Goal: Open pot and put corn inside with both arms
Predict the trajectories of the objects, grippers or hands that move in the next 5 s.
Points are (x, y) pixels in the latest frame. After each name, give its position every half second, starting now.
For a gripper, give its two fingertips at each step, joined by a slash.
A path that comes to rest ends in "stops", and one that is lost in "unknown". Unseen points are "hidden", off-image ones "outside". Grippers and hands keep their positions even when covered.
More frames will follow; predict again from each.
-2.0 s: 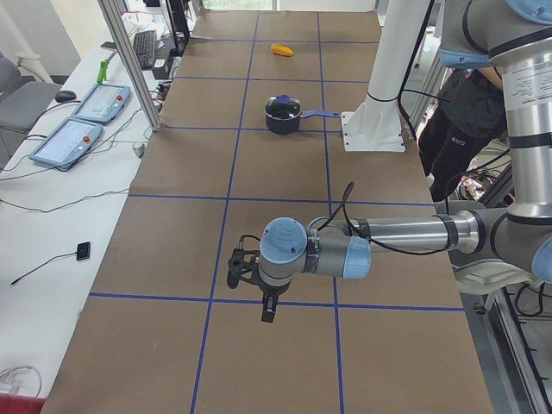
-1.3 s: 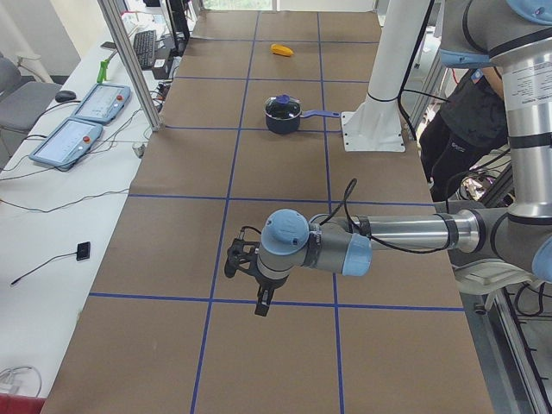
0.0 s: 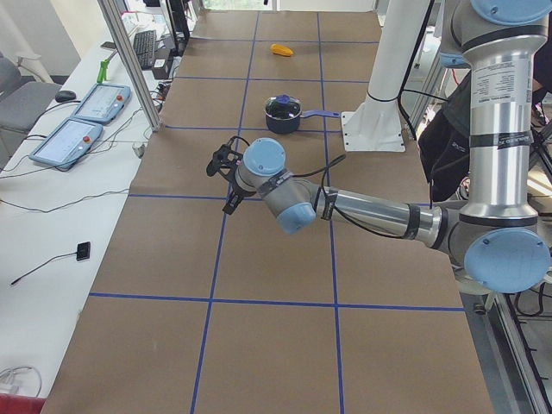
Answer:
glass lid with blue knob: (283, 106) (283, 106) (283, 106) (283, 106) (283, 106) (283, 106) (283, 106) (283, 106) (283, 106) (284, 101) (283, 129)
robot's left gripper: (229, 207)/(245, 183) (237, 170)/(248, 148) (251, 140)/(258, 122) (271, 111)/(275, 96) (273, 100)/(275, 86) (275, 105)/(277, 92) (280, 106)/(282, 94) (281, 107)/(283, 95) (280, 107)/(282, 98) (282, 100)/(284, 91) (281, 115)/(287, 106)

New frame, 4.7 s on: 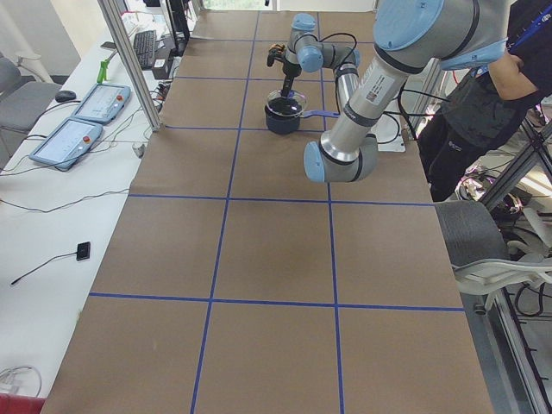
glass lid with blue knob: (286, 102) (280, 149) (273, 197) (266, 243) (265, 252) (264, 261) stops
robot's left gripper: (283, 102)/(287, 93) (277, 131)/(285, 122) (265, 190)/(277, 180) (258, 241)/(272, 231) (257, 256)/(271, 245) (256, 258)/(270, 247) (249, 259)/(268, 242) (230, 275)/(246, 252) (231, 302)/(245, 272) (245, 311)/(255, 279) (245, 296)/(252, 264)
robot's right gripper: (267, 5)/(266, 0) (267, 5)/(266, 0) (268, 6)/(267, 0) (268, 6)/(267, 1) (268, 6)/(267, 0) (268, 6)/(267, 1) (268, 6)/(267, 0) (267, 6)/(266, 0) (267, 6)/(266, 0) (267, 8)/(267, 2) (267, 23)/(270, 16)

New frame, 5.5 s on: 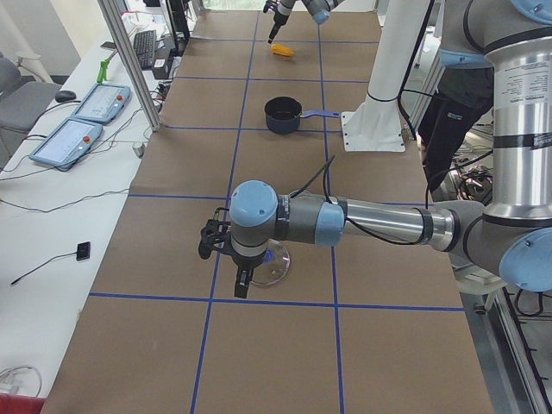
yellow corn cob: (282, 50) (282, 50) (281, 51) (279, 52) (274, 59) (274, 76) (277, 94) (282, 114) (283, 119) stops
robot's right gripper: (270, 43)/(275, 35) (273, 49)/(278, 42) (274, 54)/(279, 47) (274, 54)/(276, 51) (264, 62)/(266, 60) (262, 77)/(263, 78) (272, 95)/(273, 95) (273, 99)/(275, 98) (257, 88)/(261, 84) (244, 62)/(246, 53) (247, 33)/(246, 23)

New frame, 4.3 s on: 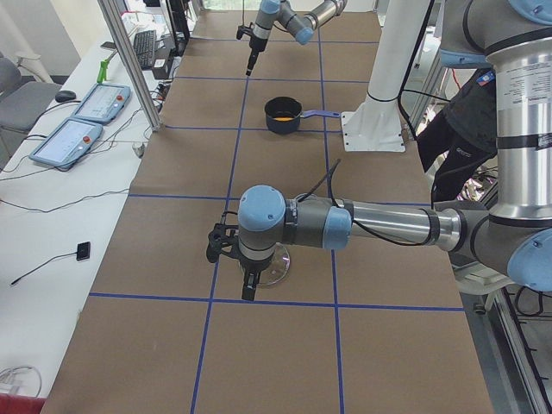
robot's left gripper: (249, 294)/(257, 262) (252, 294)/(259, 263) (256, 299)/(264, 267) (262, 304)/(269, 272) stops
robot's right gripper: (247, 74)/(250, 66) (244, 44)/(244, 34) (256, 16)/(256, 7) (273, 6)/outside (278, 8)/outside stops

